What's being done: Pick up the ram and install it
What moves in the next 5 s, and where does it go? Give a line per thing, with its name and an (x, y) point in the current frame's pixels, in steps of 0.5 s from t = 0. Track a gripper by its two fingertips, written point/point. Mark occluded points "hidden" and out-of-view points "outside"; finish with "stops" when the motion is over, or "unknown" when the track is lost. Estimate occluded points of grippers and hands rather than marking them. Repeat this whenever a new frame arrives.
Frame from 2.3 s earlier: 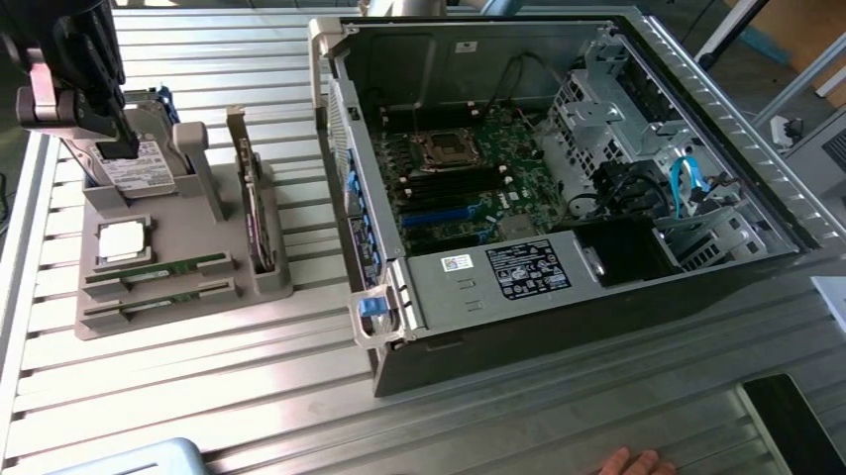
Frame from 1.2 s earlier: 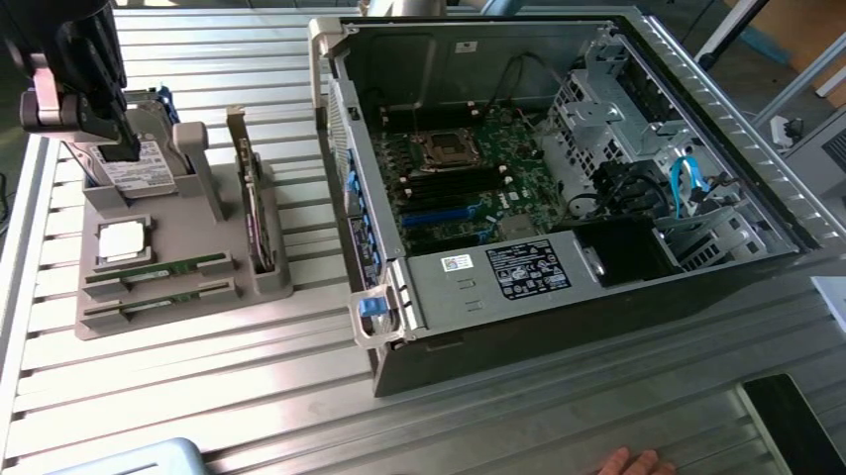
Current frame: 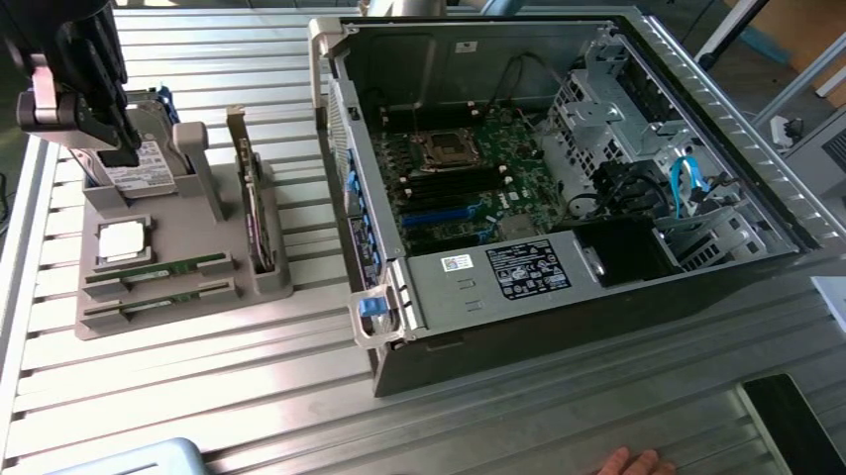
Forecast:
black robot gripper: (122, 165)/(131, 146) (122, 165)/(131, 146) (122, 168)/(131, 149) (123, 173)/(132, 154) (124, 178)/(132, 159) (125, 182)/(133, 163) (126, 184)/(133, 165) (126, 185)/(133, 166) stops

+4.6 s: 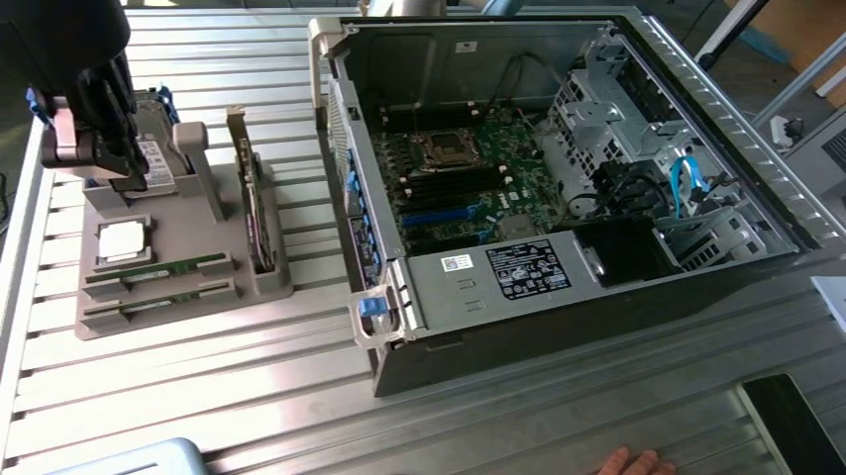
black robot gripper: (130, 190)/(136, 172) (130, 190)/(136, 172) (131, 192)/(137, 174) (134, 196)/(139, 179) (136, 200)/(141, 183) (139, 205)/(143, 188) (142, 209)/(145, 192) (145, 214)/(148, 197) (147, 219)/(149, 202) (150, 223)/(151, 206) (153, 228)/(153, 211)

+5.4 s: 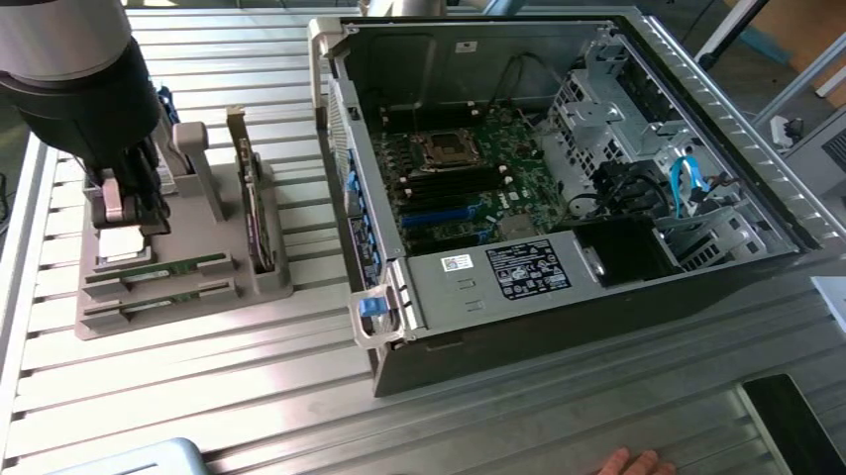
black robot gripper: (155, 234)/(155, 216) (157, 237)/(157, 220) (158, 241)/(158, 224) (159, 245)/(159, 228) (160, 250)/(159, 233) (161, 254)/(160, 237) (163, 258)/(162, 241) (165, 261)/(162, 244) (166, 264)/(163, 246) stops

